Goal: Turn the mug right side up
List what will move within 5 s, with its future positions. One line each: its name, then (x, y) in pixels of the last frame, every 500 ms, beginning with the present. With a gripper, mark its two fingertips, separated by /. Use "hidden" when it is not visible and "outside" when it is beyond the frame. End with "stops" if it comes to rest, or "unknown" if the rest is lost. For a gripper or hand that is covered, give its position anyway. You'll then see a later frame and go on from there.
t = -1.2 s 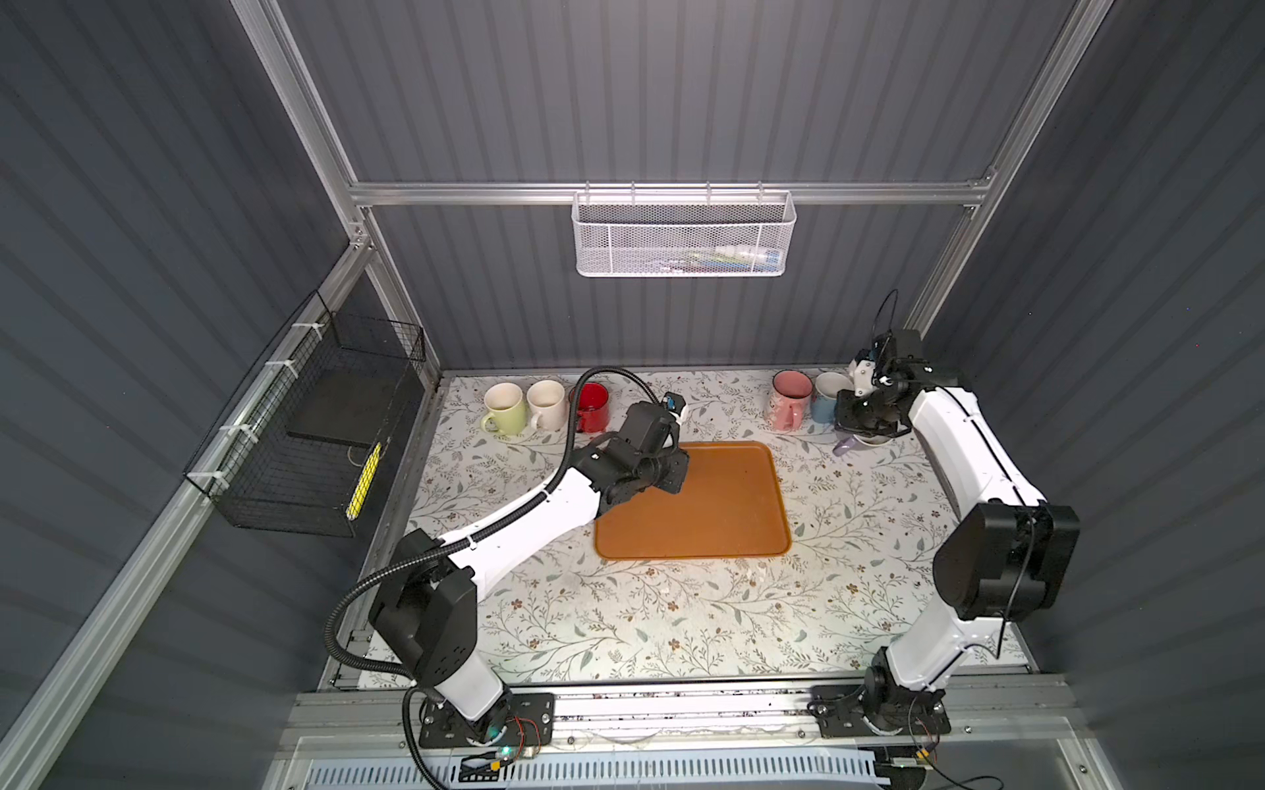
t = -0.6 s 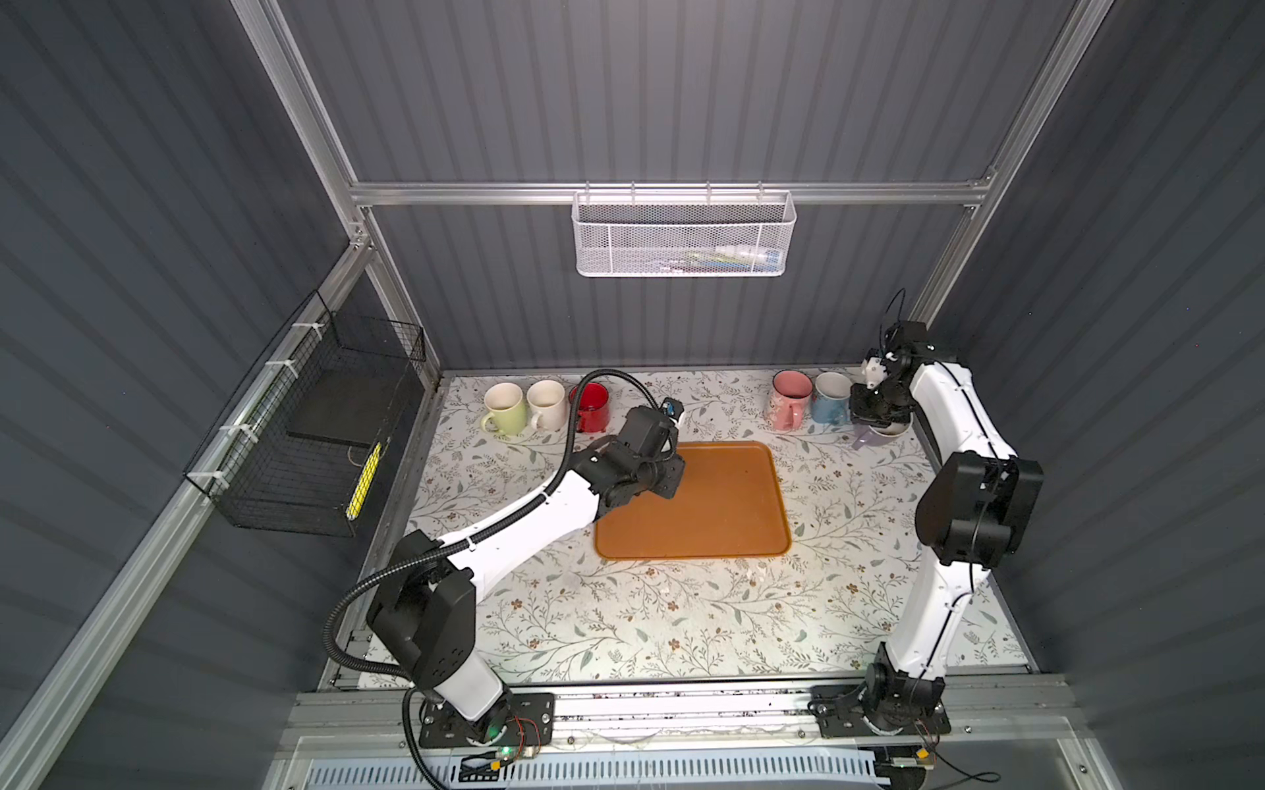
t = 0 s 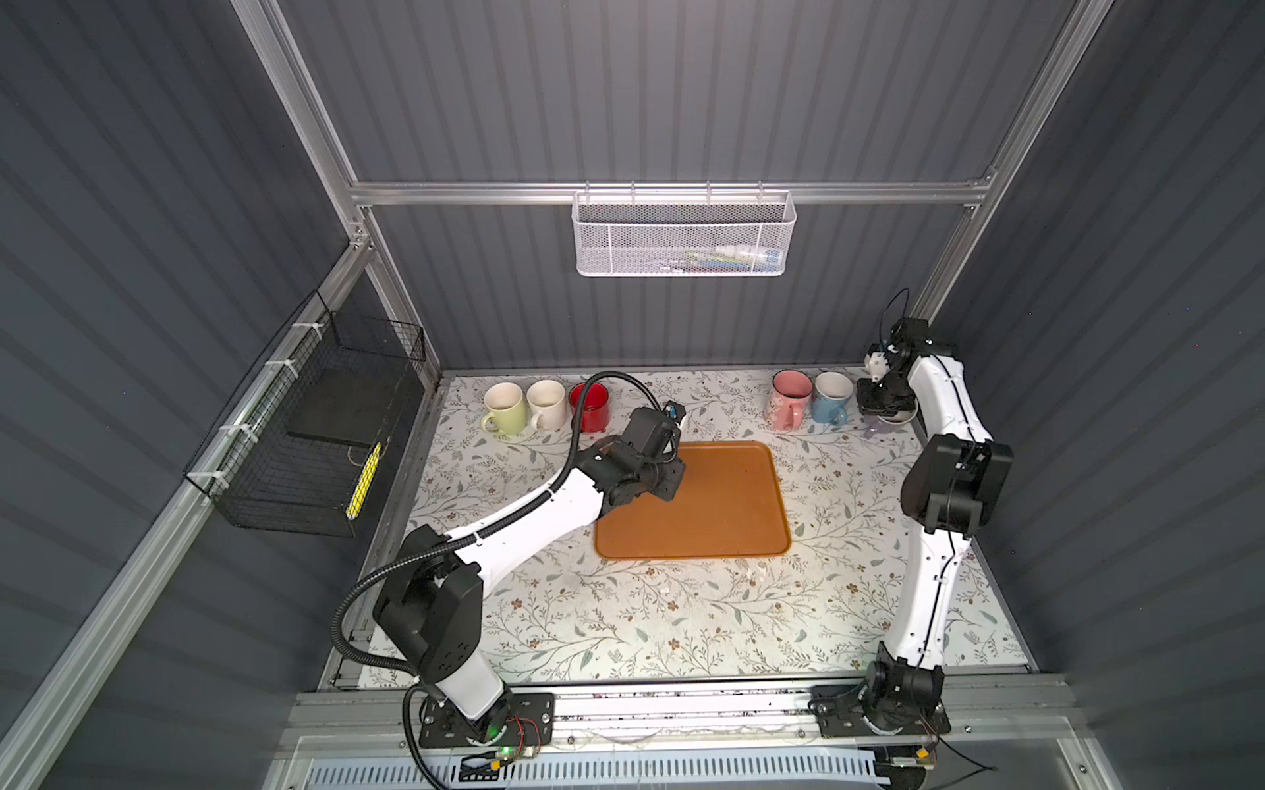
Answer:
robot's left gripper: (664, 463)/(678, 470) (668, 463)/(682, 469) (669, 464)/(682, 471) (669, 464)/(682, 471) (669, 465)/(682, 472) (667, 462)/(681, 469) (656, 467)/(671, 475) (628, 462)/(645, 469) (560, 459)/(580, 460) (476, 492)/(520, 479) (465, 510)/(508, 498)
robot's right gripper: (863, 412)/(867, 412) (856, 408)/(860, 408) (852, 413)/(856, 413) (851, 412)/(855, 412) (850, 407)/(858, 408) (851, 406)/(866, 407) (868, 373)/(887, 373) (861, 383)/(886, 384) (817, 420)/(863, 419) (823, 479)/(875, 487) (822, 469)/(873, 475)

